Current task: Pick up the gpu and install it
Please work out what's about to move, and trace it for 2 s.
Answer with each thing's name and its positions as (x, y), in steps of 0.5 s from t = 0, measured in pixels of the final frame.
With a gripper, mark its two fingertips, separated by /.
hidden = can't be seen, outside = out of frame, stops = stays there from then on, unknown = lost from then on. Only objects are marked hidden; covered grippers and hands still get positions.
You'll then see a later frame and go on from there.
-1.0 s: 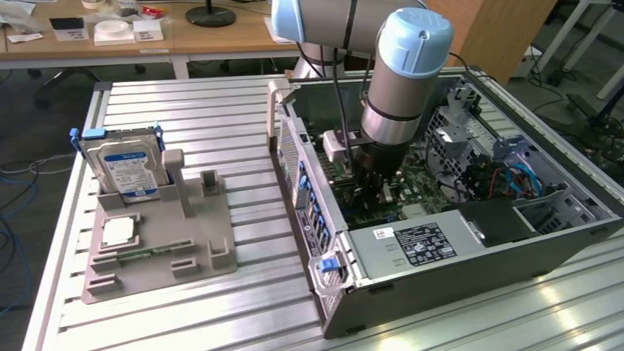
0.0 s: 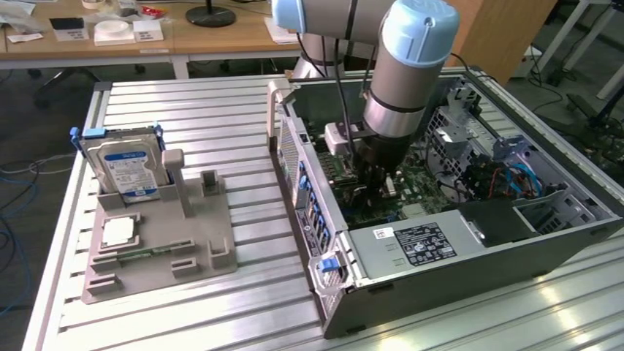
gripper: (361, 195)/(367, 209) (363, 187)/(370, 201) (366, 178)/(373, 193) (369, 172)/(376, 186) (369, 173)/(375, 184)

